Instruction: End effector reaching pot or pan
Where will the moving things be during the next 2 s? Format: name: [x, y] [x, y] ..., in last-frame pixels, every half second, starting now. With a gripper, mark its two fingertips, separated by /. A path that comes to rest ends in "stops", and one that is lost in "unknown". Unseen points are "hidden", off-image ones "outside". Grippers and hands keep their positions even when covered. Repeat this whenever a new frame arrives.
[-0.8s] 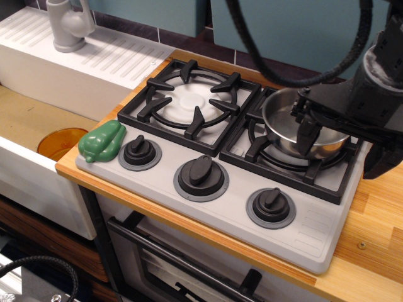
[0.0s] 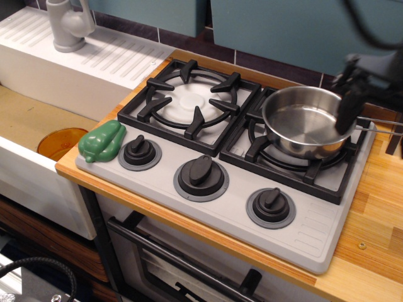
black robot gripper: [341, 132]/[402, 157] [342, 119]/[399, 142] [288, 103]/[343, 123] [277, 90]/[330, 112] [270, 83]/[323, 106]

